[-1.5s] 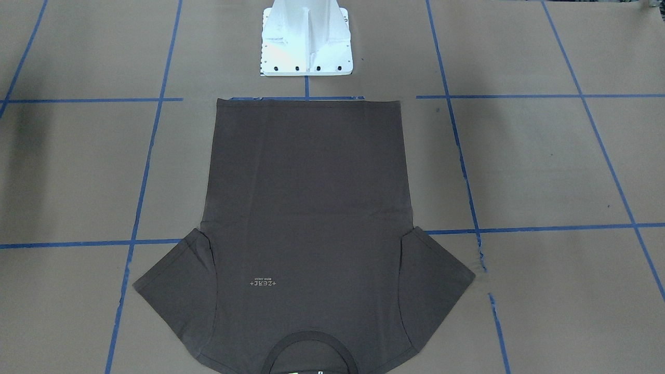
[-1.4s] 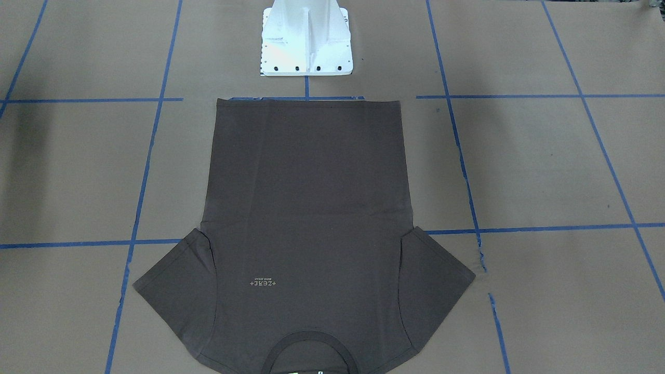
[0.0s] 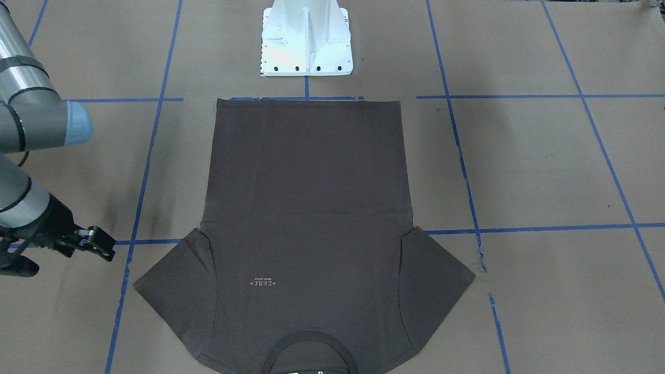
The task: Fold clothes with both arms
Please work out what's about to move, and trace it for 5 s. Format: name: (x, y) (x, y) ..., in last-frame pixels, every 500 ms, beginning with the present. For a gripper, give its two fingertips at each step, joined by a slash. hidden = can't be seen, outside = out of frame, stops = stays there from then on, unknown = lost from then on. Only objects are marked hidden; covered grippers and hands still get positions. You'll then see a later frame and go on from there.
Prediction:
robot's left gripper: outside outside outside/(664, 107) outside/(664, 107) outside/(664, 106) outside/(664, 105) outside/(663, 103) outside/(661, 97) outside/(650, 92) (648, 116)/(612, 100) (573, 158)/(540, 149)
robot's right gripper: (112, 258)/(74, 254) (144, 284)/(111, 275) (154, 289)/(126, 278) (153, 292)/(128, 281) (150, 292)/(133, 284) (146, 288)/(145, 288) (184, 285)/(183, 285) (210, 296)/(210, 296) (233, 296)/(231, 296) (257, 290)/(228, 282) (235, 274)/(197, 266)

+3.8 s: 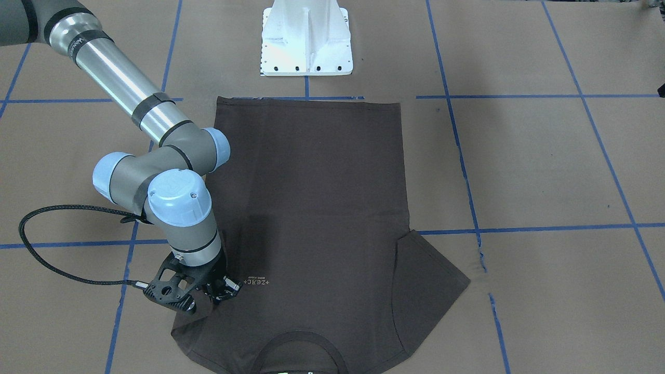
robot's left gripper: outside/(658, 95) outside/(635, 90) (602, 143)/(570, 130) (530, 170)/(496, 167) (502, 194)/(466, 194) (489, 238)/(452, 243) (477, 261)/(443, 265) (468, 271)/(438, 275) (467, 275)/(443, 278) (465, 283)/(459, 284) (455, 288)/(455, 288)
robot's right gripper: (219, 301)/(219, 300) (252, 291)/(236, 286) (249, 286)/(211, 277) (213, 255)/(176, 248) (168, 233)/(131, 229) (140, 233)/(102, 230) stops

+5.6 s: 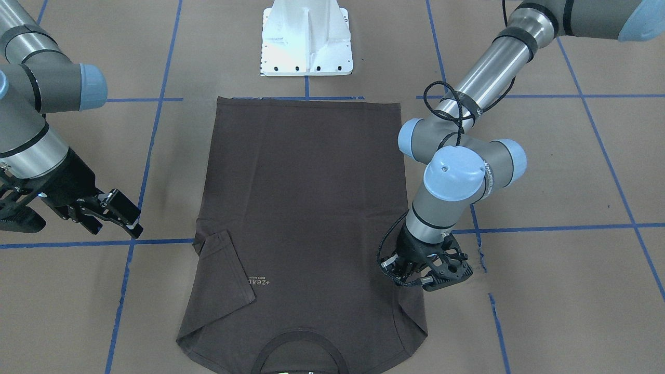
robot's left gripper: (398, 283)/(398, 283) (397, 286)/(396, 286) (393, 289)/(393, 289) (399, 285)/(381, 289) (388, 237)/(361, 239) (360, 183)/(332, 183) (377, 152)/(351, 150) (379, 150)/(351, 148) stops
robot's right gripper: (139, 235)/(101, 231) (142, 234)/(104, 231) (143, 233)/(105, 230) (146, 232)/(109, 229) (192, 197)/(158, 194) (238, 131)/(208, 125) (238, 111)/(215, 102) (234, 106)/(212, 96) (232, 104)/(213, 96) (223, 102)/(219, 101) (222, 99)/(222, 98)

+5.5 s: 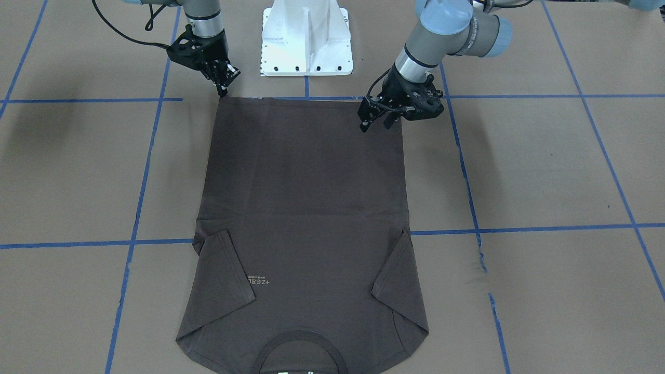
dark brown T-shirt: (304, 245) (304, 245) (304, 245) (304, 245) (304, 245) (304, 234) (304, 220) (304, 215) (305, 234) (307, 249) (308, 255)
robot's left gripper: (389, 124)/(367, 127) (404, 112)/(384, 116) (403, 106)/(385, 111) (401, 106)/(386, 109) (397, 106)/(393, 107) (388, 91)/(388, 92) (377, 57)/(377, 57) (385, 81)/(385, 81) (408, 151)/(407, 151) (424, 206)/(424, 206) (423, 244)/(423, 244)
robot's right gripper: (224, 96)/(223, 96) (223, 97)/(222, 97) (223, 98)/(222, 97) (223, 98)/(222, 97) (222, 98)/(222, 97) (222, 90)/(221, 90) (215, 62)/(214, 62) (207, 94)/(206, 94) (201, 165)/(200, 165) (181, 235)/(180, 235) (185, 280)/(184, 280)

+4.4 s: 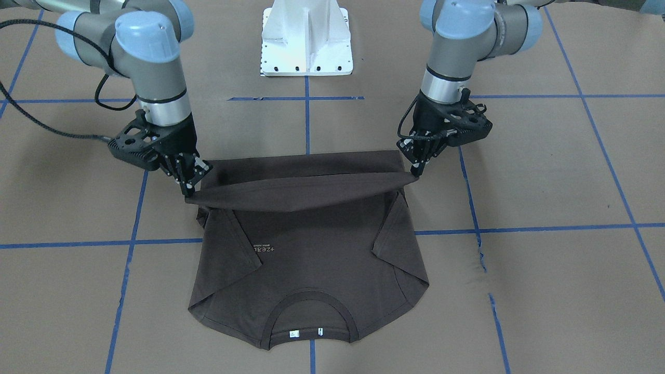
robot's left gripper: (421, 192)/(420, 192) (422, 234)/(422, 234) (427, 259)/(427, 259) (431, 265)/(430, 265) (433, 265)/(431, 266) (430, 264)/(420, 268) (430, 264)/(420, 267) (430, 263)/(421, 266) stops
robot's right gripper: (184, 217)/(183, 217) (183, 270)/(182, 269) (191, 294)/(190, 294) (189, 299)/(188, 298) (202, 300)/(190, 294) (210, 269)/(192, 262) (208, 232)/(188, 226) (213, 201)/(194, 193) (213, 199)/(194, 191) (204, 197)/(203, 196) (205, 165)/(204, 165)

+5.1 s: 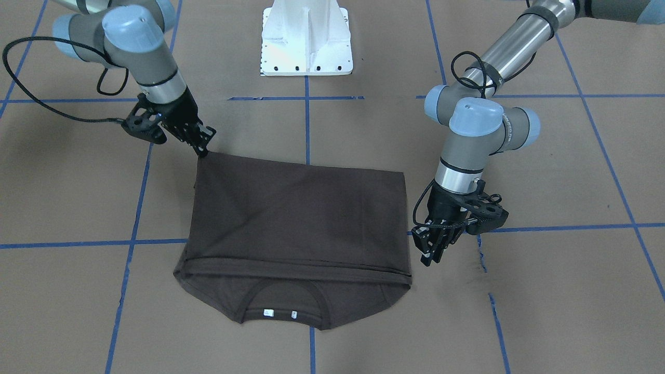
dark brown T-shirt: (297, 238) (282, 209) (267, 180) (263, 172) (263, 172) (263, 172) (263, 172) (263, 172) (263, 172) (270, 177) (296, 193)
robot's left gripper: (434, 262)/(425, 265) (423, 254)/(414, 257) (405, 226)/(395, 228) (378, 169)/(367, 172) (377, 155)/(364, 161) (378, 156)/(364, 162) (381, 158)/(367, 165) (382, 159)/(369, 165) (374, 160)/(374, 160) (383, 158)/(382, 159) (403, 210)/(402, 211)
robot's right gripper: (205, 155)/(204, 155) (218, 72)/(218, 72) (227, 67)/(214, 64) (228, 99)/(200, 93) (221, 116)/(194, 109) (220, 119)/(193, 111) (219, 120)/(192, 112) (219, 122)/(192, 114) stops

